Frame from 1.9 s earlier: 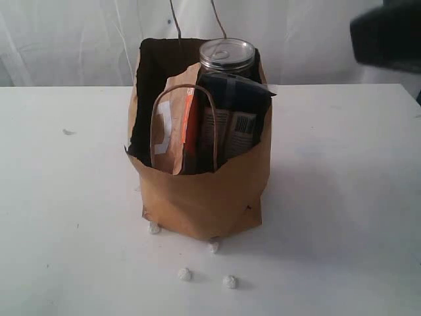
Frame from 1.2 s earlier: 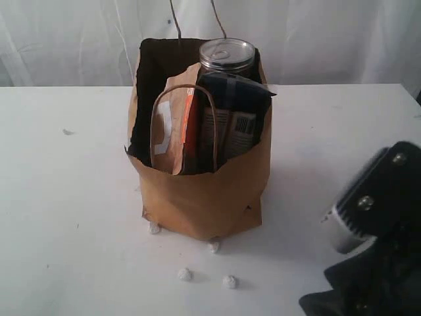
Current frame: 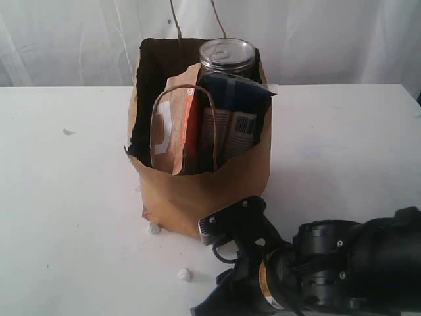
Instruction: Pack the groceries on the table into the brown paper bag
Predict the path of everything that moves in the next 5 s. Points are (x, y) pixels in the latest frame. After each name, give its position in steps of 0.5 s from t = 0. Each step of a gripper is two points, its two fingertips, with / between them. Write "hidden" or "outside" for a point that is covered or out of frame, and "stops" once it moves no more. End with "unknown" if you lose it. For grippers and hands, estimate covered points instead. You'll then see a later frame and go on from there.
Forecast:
robot's right gripper: (221, 298)/(245, 285) (215, 294)/(237, 282) (214, 286)/(225, 281) (236, 271)/(245, 265) (280, 80)/(291, 78) (165, 34)/(174, 31) (150, 35)/(208, 20) outside (331, 145)/(388, 123) (277, 283)/(318, 263) (231, 268)/(270, 259)

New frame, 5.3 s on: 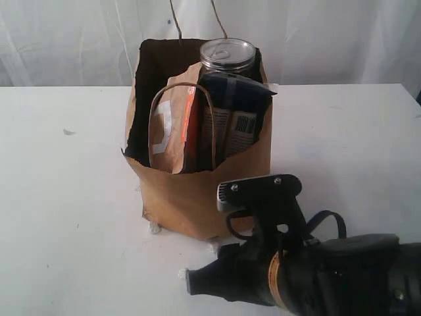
brown paper bag with groceries: (199, 140) (197, 140) (194, 141) stops
robot's right gripper: (222, 266)/(256, 260) (218, 242)/(248, 236) (203, 272)/(231, 262) (200, 252)/(222, 244) (220, 248)/(231, 244) (235, 262)/(246, 258) (223, 100)/(236, 96) (169, 33)/(180, 29) (165, 38)/(217, 18) (242, 175)/(297, 141) (252, 289)/(276, 273)

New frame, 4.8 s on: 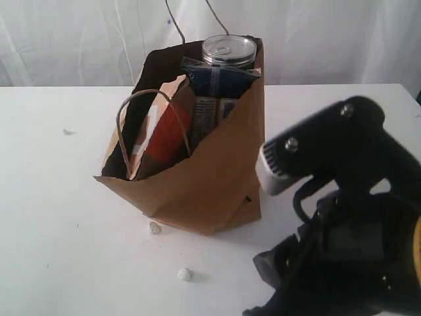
robot's right gripper: (261, 267)/(304, 237) (236, 295)/(249, 287) (231, 295)/(242, 289) (193, 240)/(204, 236) (297, 115)/(307, 106) (388, 197)/(399, 188) (393, 203)/(404, 196) (420, 187)/outside outside outside outside

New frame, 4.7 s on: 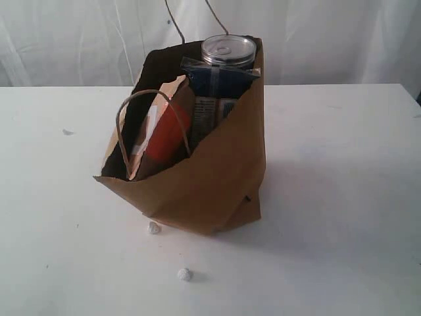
robot's left gripper: outside outside outside outside (26, 253)/(57, 243) (37, 262)/(69, 260) (70, 230)/(100, 239) (84, 188)/(111, 192) (81, 170)/(108, 173) (68, 232)/(96, 241) (1, 257)/(42, 249)

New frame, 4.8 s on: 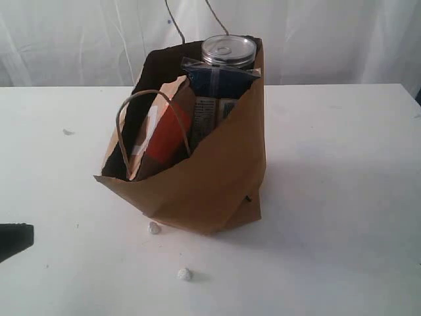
robot's left gripper: outside/(40, 235) (12, 246)/(52, 245) (30, 232)/(73, 234) (79, 243)/(118, 250) (118, 239)/(153, 248) (139, 226)/(172, 236) (144, 235)/(157, 239) (114, 241)/(127, 244) (87, 183)/(100, 185) (98, 75)/(112, 76) (175, 54)/(187, 55)

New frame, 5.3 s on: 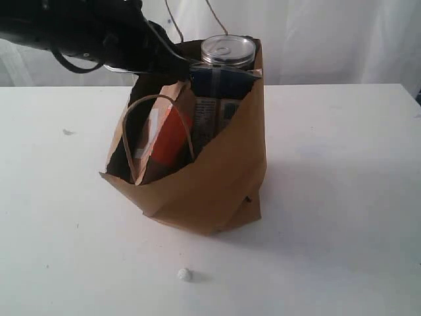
robot's left gripper: (178, 57)/(189, 60) (162, 55)/(203, 67) (134, 32)/(169, 43) outside/(0, 67) (56, 298)/(58, 300) (54, 298)/outside (44, 295)/(68, 308) (39, 312)/outside (37, 264)/(64, 271) (95, 277)/(125, 291) (151, 258)/(189, 284)

